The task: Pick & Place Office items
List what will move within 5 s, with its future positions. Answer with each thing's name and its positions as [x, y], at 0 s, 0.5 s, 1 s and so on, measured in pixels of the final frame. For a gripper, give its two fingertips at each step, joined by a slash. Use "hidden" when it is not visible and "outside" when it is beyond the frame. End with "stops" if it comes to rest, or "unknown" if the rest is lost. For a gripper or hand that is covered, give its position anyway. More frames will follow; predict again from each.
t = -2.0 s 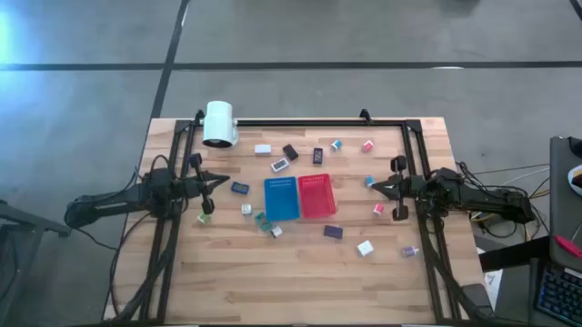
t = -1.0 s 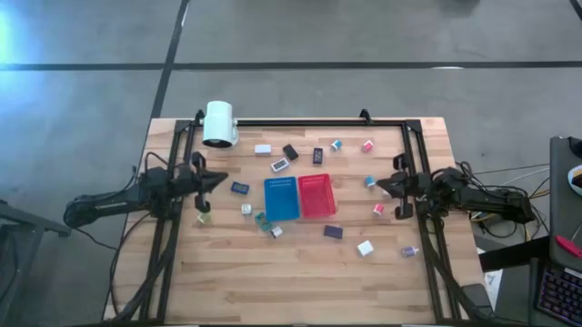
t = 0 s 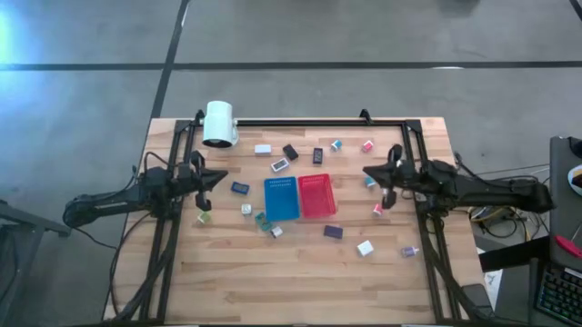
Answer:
robot's right gripper: [362, 169]/[362, 169] [343, 173]/[343, 173] [347, 170]/[347, 170] [369, 162]/[369, 162] [370, 166]/[371, 166] [363, 171]/[372, 162] [364, 179]/[375, 170] [362, 184]/[373, 177] stops

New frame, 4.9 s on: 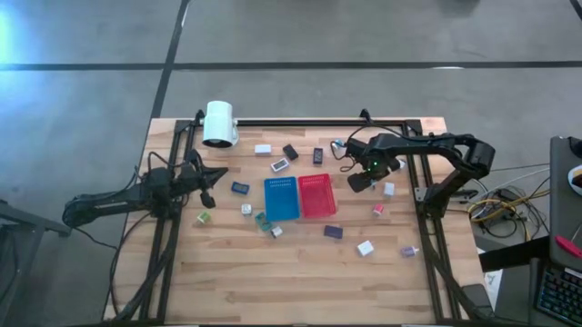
blue and white USB charger: [370, 183] [370, 180] hidden [358, 161] [365, 165] [362, 172] [355, 172] [337, 171] hidden hidden hidden
robot's right gripper: [366, 186]/[373, 182] [356, 180]/[360, 176] [334, 162]/[336, 157] [359, 165]/[359, 158] [362, 168]/[364, 162] [360, 177]/[360, 170] [356, 177]/[356, 169] [336, 175]/[337, 169] [315, 186]/[316, 180] [313, 193]/[313, 187] [313, 195]/[313, 189]

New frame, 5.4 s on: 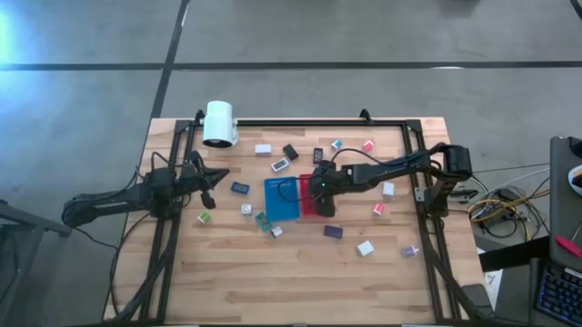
robot's right gripper: [312, 196]/[312, 185] [309, 191]/[310, 179] [320, 185]/[320, 183] [348, 187]/[348, 187] [364, 191]/[364, 191] [367, 188]/[367, 188] [363, 194]/[363, 194] stops

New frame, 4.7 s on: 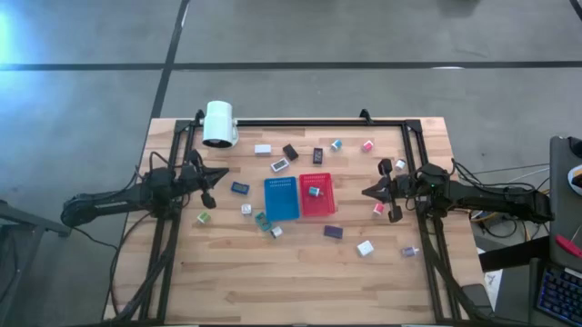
robot's left gripper: [228, 169]/[229, 170] [222, 156]/[222, 156] [237, 162]/[237, 162] [238, 167]/[239, 172] [235, 170]/[236, 178] [236, 171]/[236, 178] [233, 179]/[230, 194] [239, 176]/[233, 192] [240, 179]/[235, 194] [238, 184]/[236, 191] [240, 175]/[238, 182]

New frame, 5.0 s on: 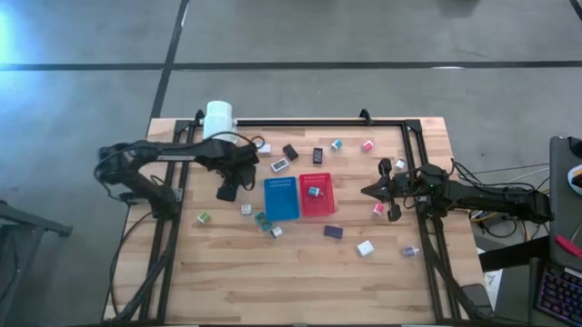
blue rectangular box: hidden [256, 157] [238, 155] [232, 164] [230, 170] [231, 173] [231, 176] [239, 163] [264, 172] hidden hidden
robot's left gripper: [240, 175]/[238, 182] [254, 154]/[255, 164] [241, 154]/[242, 163] [234, 163]/[235, 172] [236, 172]/[236, 181] [236, 174]/[236, 183] [236, 174]/[236, 183] [240, 162]/[242, 170] [269, 168]/[270, 177] [280, 184]/[280, 192] [280, 189]/[281, 197]

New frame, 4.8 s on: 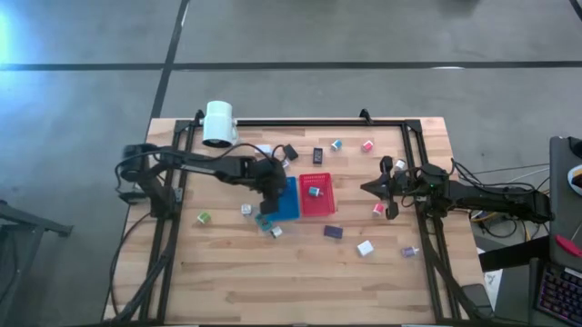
robot's left gripper: [281, 188]/[281, 195] [280, 192]/[280, 199] [280, 189]/[280, 201] [287, 184]/[288, 198] [280, 181]/[280, 186] [241, 178]/[241, 178] [237, 179]/[237, 180] stops

